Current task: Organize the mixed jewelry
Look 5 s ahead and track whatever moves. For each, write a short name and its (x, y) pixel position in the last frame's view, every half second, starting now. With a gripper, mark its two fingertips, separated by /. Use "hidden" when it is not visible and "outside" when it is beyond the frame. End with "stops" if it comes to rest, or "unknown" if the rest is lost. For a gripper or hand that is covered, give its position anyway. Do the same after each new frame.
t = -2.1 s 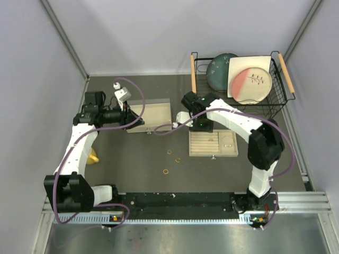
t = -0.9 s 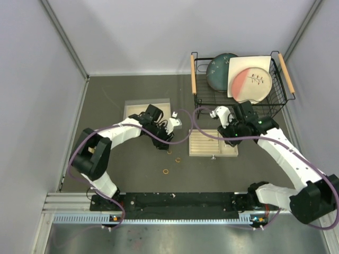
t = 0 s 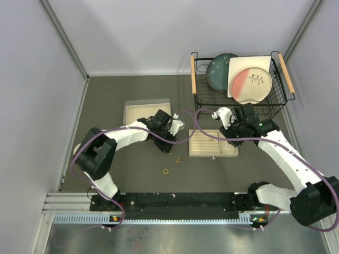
gold ring: (169, 152) (169, 152) (169, 152) (169, 152) (169, 152) (169, 152) (169, 152) (169, 151) (170, 150) hidden (180, 121)
robot's left gripper: (166, 149)/(169, 152) (165, 148)/(168, 151) (166, 147)/(169, 149) (168, 145)/(171, 148) (168, 146)/(171, 149) (167, 146)/(170, 149) (167, 147)/(170, 150) (168, 148)/(169, 149) (170, 148)/(170, 148) (178, 128)/(178, 128) (179, 118)/(179, 118)
robot's right gripper: (230, 141)/(232, 138) (230, 141)/(233, 138) (230, 143)/(233, 140) (230, 144)/(232, 141) (230, 145)/(232, 142) (230, 147)/(232, 144) (229, 148)/(232, 145) (229, 148)/(232, 145) (227, 146)/(230, 144) (217, 131)/(221, 128) (197, 118)/(200, 117)

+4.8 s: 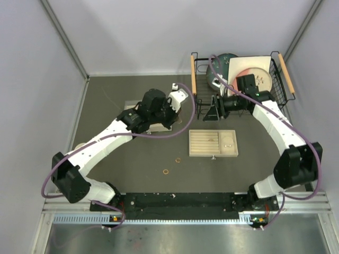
gold ring: (180, 121) (181, 120) (182, 120) (182, 120) (182, 119) (182, 119) (182, 118) (182, 118) (189, 113) (189, 105) (187, 105)
robot's left gripper: (179, 119)/(179, 119) (181, 117)/(181, 117) (181, 117)/(181, 117) (181, 117)/(181, 117) (182, 118)/(182, 118) (181, 116)/(181, 116) (181, 115)/(181, 115) (181, 115)/(181, 115) (171, 102)/(174, 104) (181, 112)/(184, 115) (184, 109)/(186, 112)
robot's right gripper: (202, 120)/(205, 118) (189, 117)/(191, 115) (185, 117)/(187, 116) (184, 116)/(186, 115) (183, 117)/(184, 116) (183, 118)/(184, 117) (183, 118)/(183, 118) (183, 118)/(183, 118) (190, 114)/(190, 114) (190, 105)/(190, 105) (188, 105)/(188, 105)

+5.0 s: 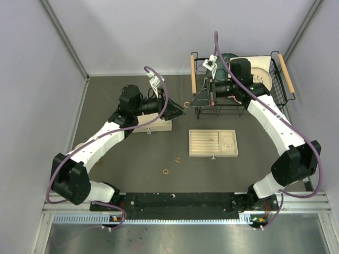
robot's left gripper: (184, 109)/(186, 112) (185, 107)/(187, 110) (185, 107)/(186, 108) (186, 108)/(186, 108) (184, 104)/(184, 104) (196, 127)/(196, 127) (194, 136)/(194, 136) (195, 136)/(195, 136) (197, 138)/(197, 138) stops
robot's right gripper: (188, 105)/(188, 105) (188, 107)/(188, 107) (188, 107)/(188, 107) (187, 107)/(187, 107) (198, 103)/(200, 101) (229, 104)/(235, 103) (248, 117)/(254, 117) (247, 120)/(252, 120) stops

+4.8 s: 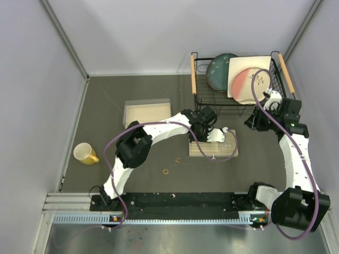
robot's left gripper: (196, 140)/(196, 140) (197, 140)/(197, 140) (196, 140)/(196, 140) (196, 141)/(196, 141) (196, 138)/(196, 141) (193, 130)/(193, 136) (169, 157)/(170, 162) (176, 157)/(178, 162) (178, 153)/(180, 158) stops
robot's right gripper: (246, 122)/(251, 122) (246, 122)/(250, 122) (245, 122)/(250, 122) (245, 122)/(250, 122) (245, 122)/(250, 122) (245, 122)/(250, 122) (243, 126)/(248, 126) stops

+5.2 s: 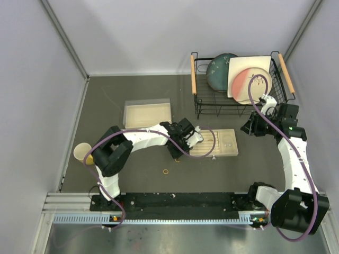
gold ring: (177, 160) (178, 156) (179, 152) (179, 150) stops
robot's left gripper: (176, 156)/(178, 158) (177, 156)/(177, 156) (180, 150)/(180, 150) (178, 142)/(179, 147) (175, 138)/(178, 143) (174, 146)/(179, 150) (175, 146)/(180, 150) (175, 146)/(178, 148) (175, 146)/(178, 148) stops

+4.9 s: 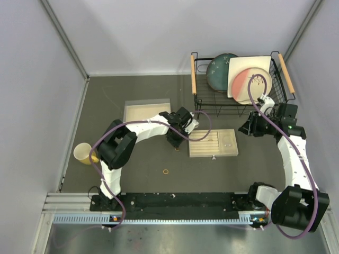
gold ring: (177, 149) hidden hidden hidden hidden hidden hidden hidden hidden (197, 113) (197, 112)
robot's left gripper: (177, 148)/(177, 148) (186, 128)/(186, 128) (192, 123)/(192, 123) (193, 120)/(193, 120) (194, 120)/(194, 120) (194, 120)/(194, 120) (194, 120)/(194, 120) (194, 120)/(194, 120) (190, 110)/(195, 116) (187, 113)/(191, 117) (192, 110)/(195, 114)
robot's right gripper: (239, 129)/(244, 129) (228, 124)/(231, 124) (207, 121)/(209, 120) (199, 121)/(201, 120) (197, 120)/(199, 119) (196, 121)/(197, 120) (195, 121)/(196, 121) (195, 122)/(195, 122) (198, 121)/(198, 121) (198, 112)/(198, 112) (198, 110)/(198, 110)

